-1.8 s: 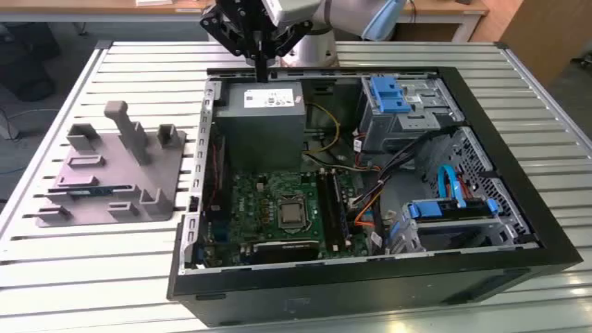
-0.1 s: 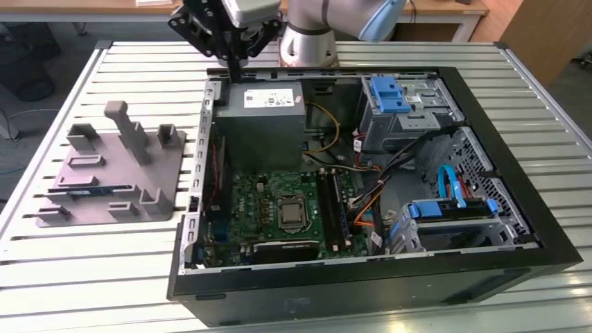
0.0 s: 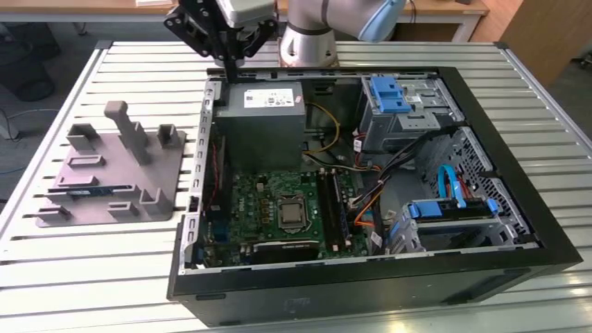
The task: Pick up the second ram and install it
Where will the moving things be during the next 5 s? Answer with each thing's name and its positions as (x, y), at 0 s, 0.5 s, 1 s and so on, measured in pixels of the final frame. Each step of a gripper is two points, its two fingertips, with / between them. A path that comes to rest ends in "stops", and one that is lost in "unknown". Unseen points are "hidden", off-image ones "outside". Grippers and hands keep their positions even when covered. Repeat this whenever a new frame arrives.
gripper: (236, 79)/(235, 79) (219, 79)/(219, 79) (206, 80)/(206, 80) (194, 80)/(194, 80) (179, 81)/(179, 81) (170, 82)/(170, 82) (161, 83)/(161, 83) (155, 84)/(155, 84) (150, 85)/(150, 85) (146, 86)/(146, 86) (139, 88)/(139, 88)

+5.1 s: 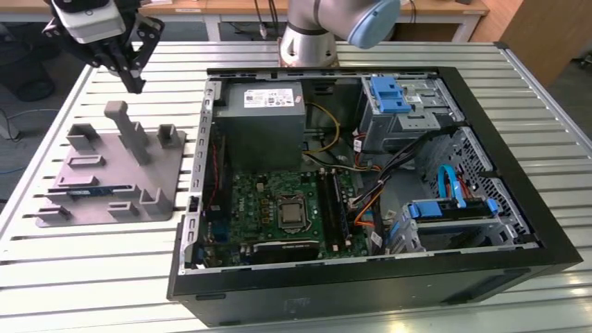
gripper: (137, 89)/(137, 89) (129, 92)/(129, 92) (119, 96)/(119, 96) (108, 100)/(108, 100) (99, 103)/(99, 103) (92, 106)/(92, 106) (87, 108)/(87, 108) (82, 111)/(81, 111) (77, 113)/(77, 113) (72, 115)/(72, 115) (68, 117)/(68, 117)

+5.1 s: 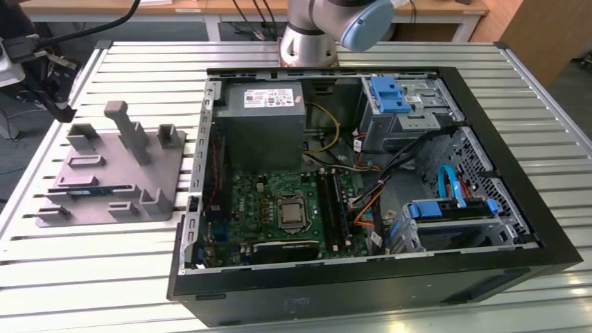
gripper: (68, 118)/(68, 118) (64, 120)/(64, 120) (62, 121)/(62, 121) (60, 123)/(60, 123) (58, 126)/(58, 126) (58, 128)/(58, 128) (58, 130)/(58, 130) (58, 133)/(58, 133) (58, 136)/(58, 136) (59, 140)/(58, 140) (58, 152)/(57, 152)

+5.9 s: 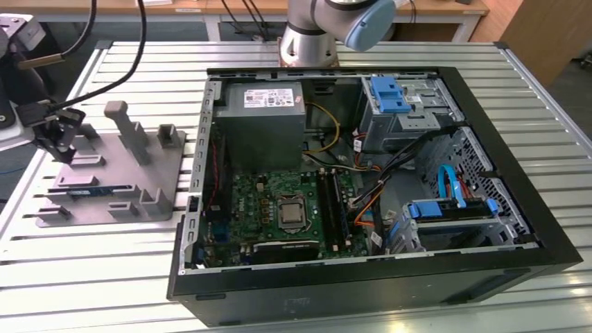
gripper: (67, 158)/(67, 158) (71, 162)/(71, 162) (75, 165)/(75, 165) (82, 169)/(82, 169) (85, 172)/(84, 172) (87, 175)/(87, 175) stops

